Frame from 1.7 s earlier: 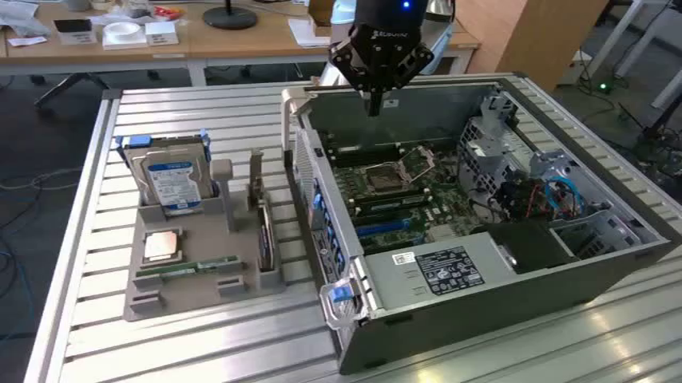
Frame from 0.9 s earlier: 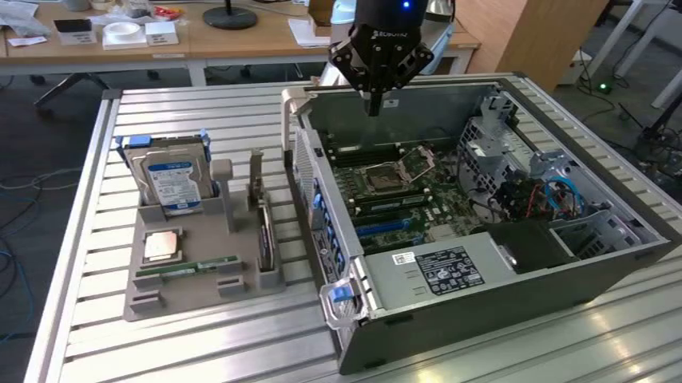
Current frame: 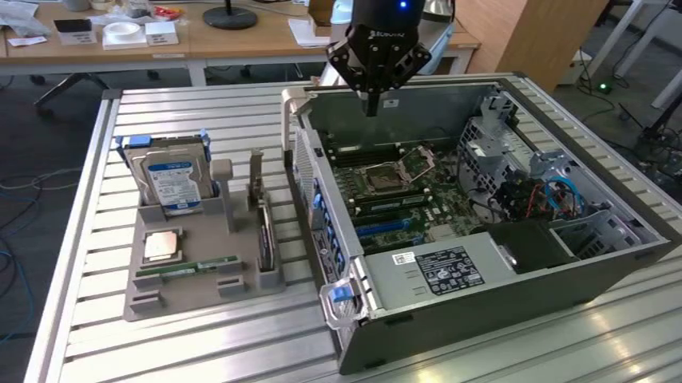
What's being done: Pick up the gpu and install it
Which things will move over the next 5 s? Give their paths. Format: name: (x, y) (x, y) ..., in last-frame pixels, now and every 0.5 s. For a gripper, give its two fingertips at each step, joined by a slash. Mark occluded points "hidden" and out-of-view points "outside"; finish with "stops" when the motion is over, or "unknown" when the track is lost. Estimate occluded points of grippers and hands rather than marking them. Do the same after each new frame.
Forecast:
gripper: (369, 113)/(368, 113) (362, 114)/(361, 114) (353, 115)/(353, 115) (347, 115)/(346, 115) (338, 116)/(338, 116) (327, 117)/(327, 117) (316, 118)/(316, 118) (305, 119)/(305, 119) (297, 120)/(296, 120) (289, 121)/(289, 121) (280, 121)/(280, 121)

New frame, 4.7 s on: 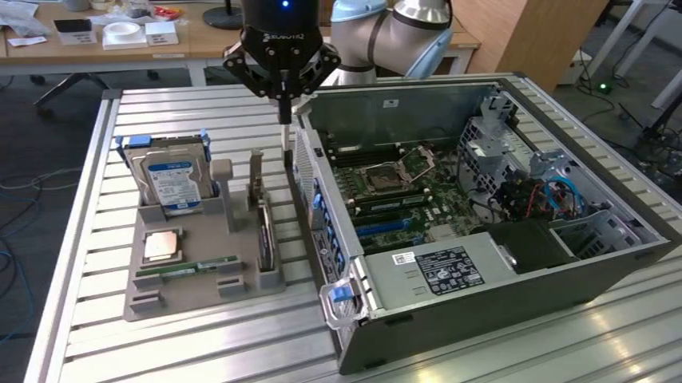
gripper: (286, 121)/(285, 121) (278, 122)/(277, 122) (274, 122)/(274, 122) (270, 122)/(269, 122) (268, 123)/(267, 123) (262, 123)/(261, 123) (257, 124)/(256, 124) (256, 125)/(256, 125) (257, 130)/(256, 130) (258, 137)/(257, 137) (257, 144)/(256, 144)

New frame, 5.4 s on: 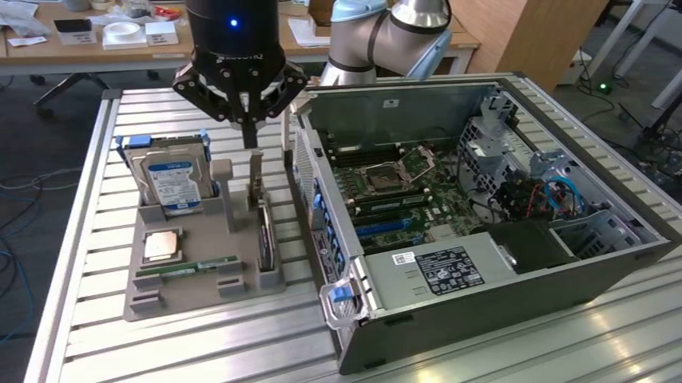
gripper: (252, 145)/(251, 145) (250, 145)/(249, 145) (250, 145)/(250, 146) (251, 146)/(250, 146) (251, 146)/(250, 146) (254, 146)/(247, 146) (262, 145)/(239, 146) (264, 144)/(236, 146) (265, 147)/(236, 149) (265, 151)/(237, 153) (265, 155)/(238, 158)

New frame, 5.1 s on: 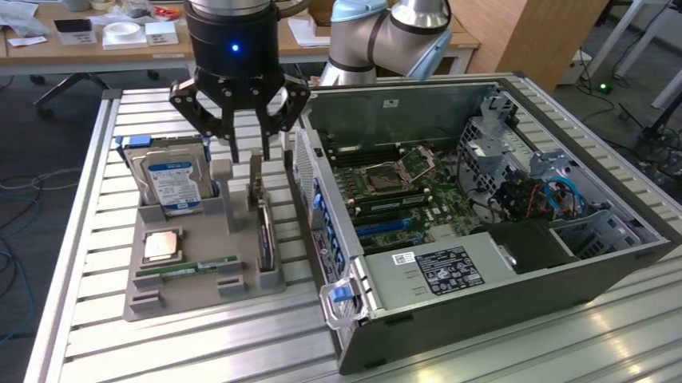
gripper: (265, 157)/(238, 159) (265, 161)/(238, 163) (265, 161)/(238, 163) (266, 164)/(239, 166) (266, 168)/(239, 170) (266, 171)/(240, 174) (266, 174)/(240, 176) (266, 176)/(240, 178) (267, 179)/(241, 182) (267, 183)/(241, 186) (267, 188)/(242, 190)

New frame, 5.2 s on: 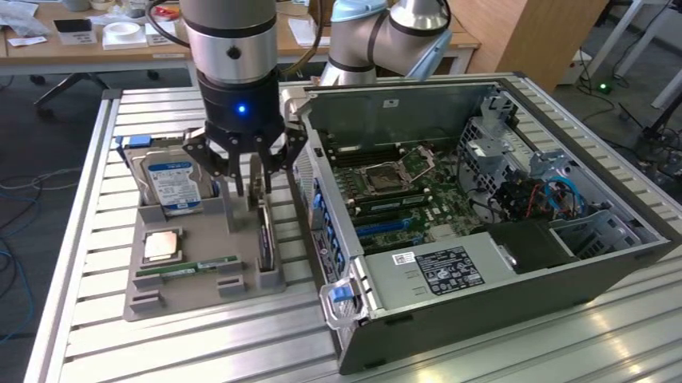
gripper: (267, 190)/(242, 192) (267, 191)/(242, 193) (267, 192)/(243, 194) (268, 196)/(243, 198) (268, 199)/(244, 202) (268, 201)/(244, 203) (268, 205)/(244, 207) (268, 206)/(244, 208) (271, 205)/(248, 208) stops

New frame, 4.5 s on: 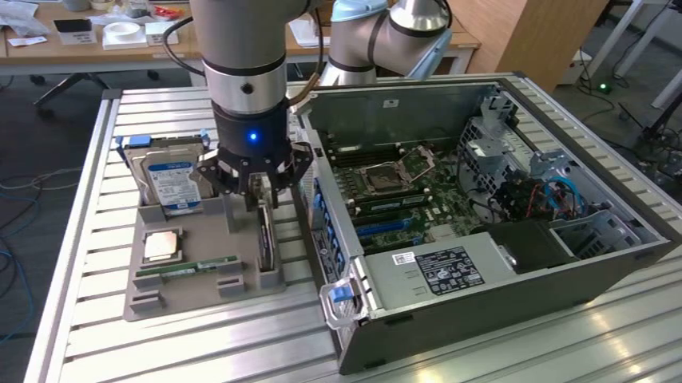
gripper: (274, 205)/(251, 207) (274, 207)/(251, 209) (275, 210)/(251, 213) (275, 213)/(252, 216) (275, 216)/(252, 218) (275, 218)/(252, 221) (276, 222)/(253, 224) (276, 226)/(253, 228) stops

